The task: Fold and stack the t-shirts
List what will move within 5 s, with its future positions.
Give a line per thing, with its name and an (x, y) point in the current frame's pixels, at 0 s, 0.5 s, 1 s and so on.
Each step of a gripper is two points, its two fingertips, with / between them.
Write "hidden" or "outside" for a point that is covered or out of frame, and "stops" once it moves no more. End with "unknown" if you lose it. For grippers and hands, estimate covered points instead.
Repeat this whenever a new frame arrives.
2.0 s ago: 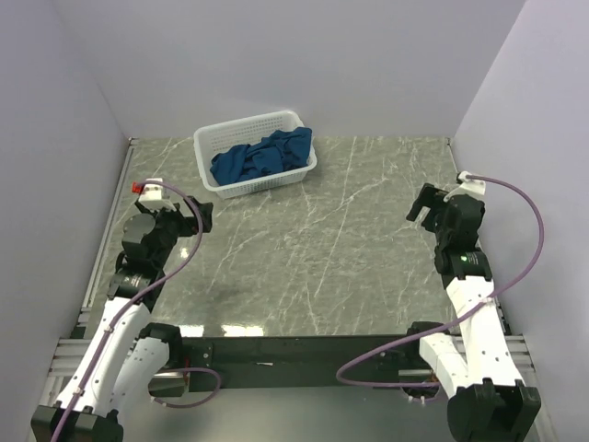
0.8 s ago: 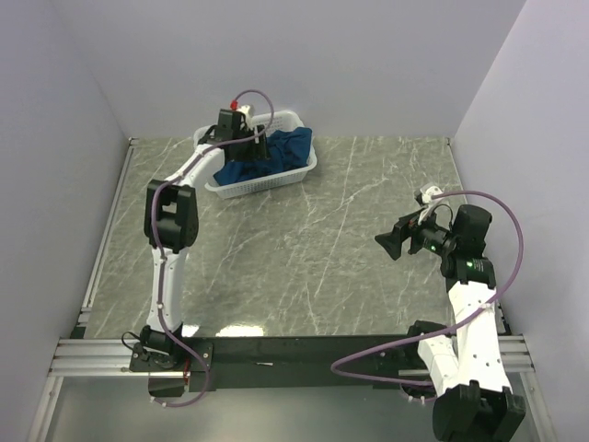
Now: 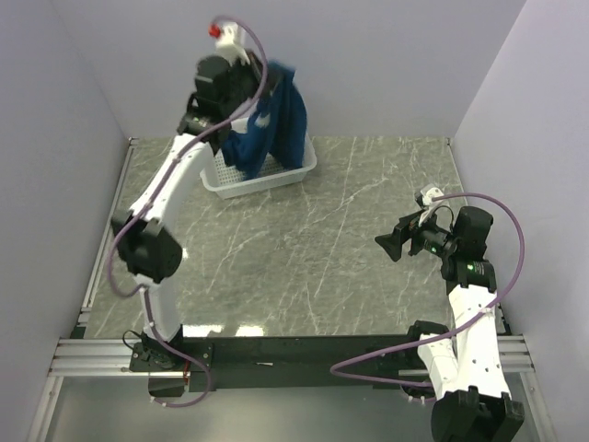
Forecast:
blue t-shirt with cartoon print: (270, 125) (294, 146) (318, 166) (326, 195) (315, 224) stops
white plastic basket: (255, 154) (255, 154) (255, 154) (255, 154) (255, 154) (255, 154) (255, 154) (251, 156) (221, 164) (149, 171) (145, 171)
robot's left gripper: (282, 71)/(282, 71) (290, 3)/(290, 3) (342, 110)/(342, 110) (325, 130)/(325, 130) (329, 144)/(329, 144) (288, 155)/(317, 170) (247, 161)/(267, 183) (259, 174)/(269, 191) (246, 194)/(247, 196) (189, 173)/(191, 173) (188, 174)/(191, 174)

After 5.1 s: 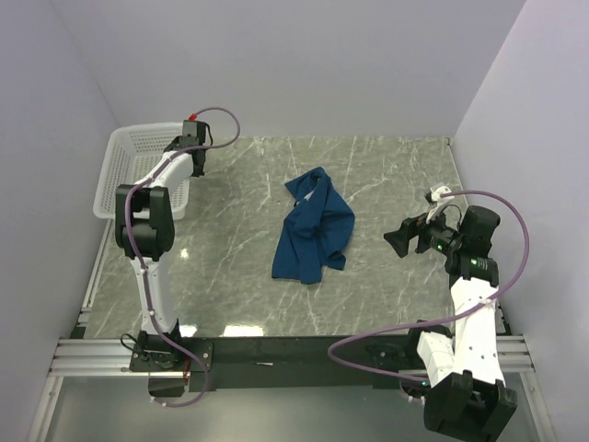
blue t-shirt with cartoon print: (313, 227) (313, 227) (313, 227) (313, 227) (313, 227) (321, 227) (344, 227) (369, 228) stops
robot's left gripper: (186, 172)/(188, 173) (177, 155)/(197, 158) (197, 140)/(225, 147) (201, 217)/(227, 221) (183, 210)/(213, 212) (190, 212)/(219, 215) (199, 212)/(226, 218) (244, 222)/(266, 225) (328, 205)/(343, 211) (329, 197)/(343, 202) (337, 198)/(350, 204)
robot's right gripper: (385, 234)/(408, 221) (385, 234)/(408, 221) (380, 244)/(399, 227) (319, 276)/(328, 255) (296, 272)/(309, 257) (320, 248)/(320, 248) (410, 220)/(410, 220) (441, 230)/(441, 230) (432, 233)/(432, 233) (426, 235)/(426, 235) (424, 234)/(424, 234)

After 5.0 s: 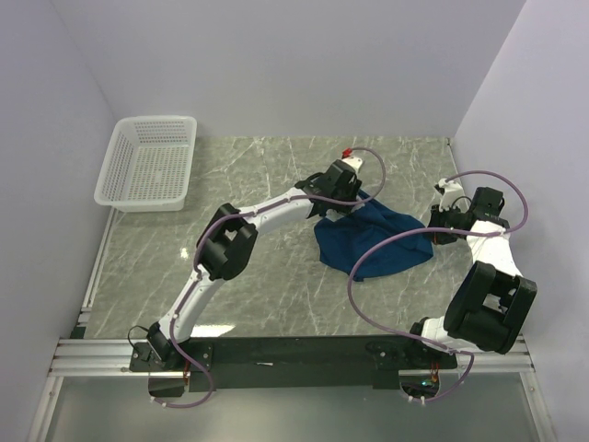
blue t-shirt with cartoon print: (368, 229) (368, 229) (364, 223) (360, 217) (337, 203) (282, 174) (330, 236) (333, 256) (330, 239) stops
robot's left gripper: (337, 199)/(350, 205) (338, 201)/(346, 205) (340, 194)/(340, 194) (302, 168)/(302, 168) (236, 127)/(236, 127) (106, 70)/(106, 70) (168, 128)/(168, 128) (260, 159)/(260, 159) (236, 124)/(268, 124) (240, 263)/(260, 254) (262, 232)/(267, 229)
robot's right gripper: (424, 234)/(424, 234) (423, 235)/(423, 235) (424, 233)/(424, 233) (431, 223)/(431, 223) (453, 180)/(453, 180) (489, 136)/(489, 136) (472, 151)/(472, 151) (402, 193)/(402, 193) (407, 192)/(430, 182) (396, 277)/(408, 263) (400, 282)/(414, 269)

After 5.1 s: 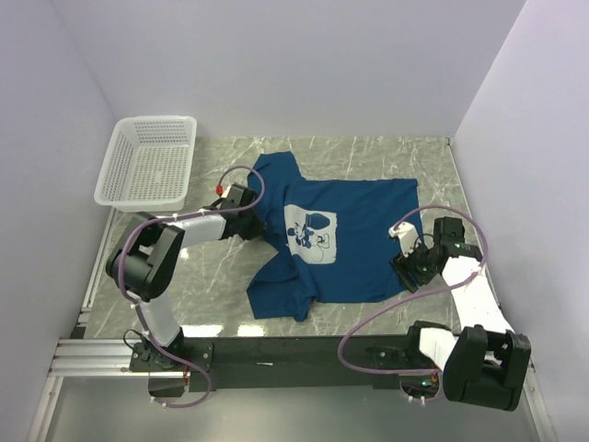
blue t-shirt with cartoon print: (330, 239) (322, 239) (321, 239) (321, 239) (322, 239) (323, 239) (323, 239) (323, 239) (321, 241) (315, 244) (306, 247)
robot's left gripper: (262, 232)/(264, 230) (219, 217)/(225, 214) (198, 191)/(224, 179) (215, 283)/(234, 264) (219, 284)/(237, 265) (223, 308)/(243, 288) (234, 297)/(245, 290) (238, 296)/(248, 290) (232, 296)/(232, 296) (214, 296)/(214, 296) (200, 301)/(218, 278)
robot's right gripper: (400, 284)/(414, 271) (406, 292)/(419, 278) (397, 276)/(409, 270) (394, 263)/(405, 261) (410, 260)/(410, 260) (437, 307)/(452, 302) (415, 289)/(432, 280) (407, 284)/(422, 275) (413, 278)/(428, 271) (417, 263)/(432, 257) (408, 252)/(422, 246)

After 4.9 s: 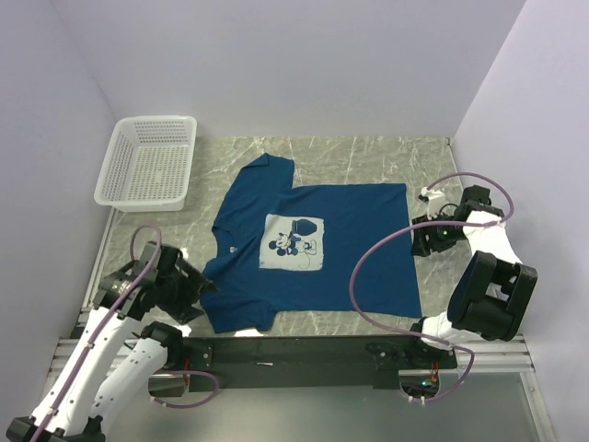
robot's left gripper: (202, 311)/(218, 289) (242, 180)/(261, 178) (250, 151)/(259, 160) (262, 152)/(267, 162) (264, 156)/(268, 163) (264, 158)/(266, 162) (266, 155)/(266, 155) (263, 153)/(266, 158) (265, 154)/(269, 160) stops
robot's right gripper: (411, 252)/(425, 246) (391, 242)/(400, 238) (392, 227)/(401, 221) (390, 232)/(399, 226) (389, 234)/(397, 228) stops

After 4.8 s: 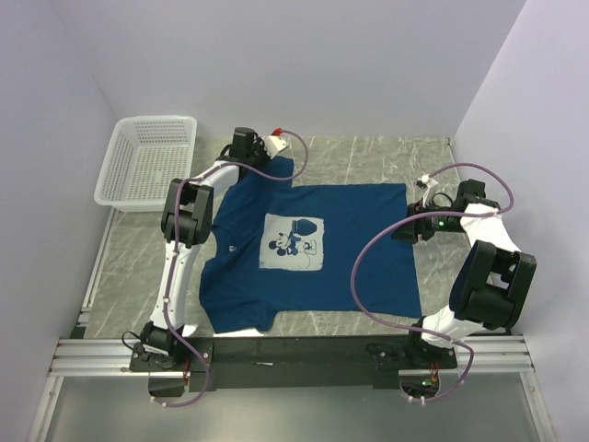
robot's left gripper: (265, 159)/(266, 159) (265, 157)/(266, 159) (261, 157)/(264, 162) (263, 164)/(263, 164) (262, 154)/(262, 154) (257, 140)/(268, 151) (255, 157)/(265, 168) (253, 152)/(262, 162) (252, 152)/(256, 157) (252, 155)/(252, 155) (248, 139)/(248, 139)
robot's right gripper: (392, 235)/(400, 231) (392, 235)/(401, 231) (392, 236)/(401, 231) (394, 235)/(402, 230) (395, 235)/(403, 230) (395, 236)/(403, 231) (396, 234)/(403, 230) (396, 235)/(403, 230) (396, 235)/(404, 230) (396, 235)/(404, 231) (402, 223)/(410, 220)

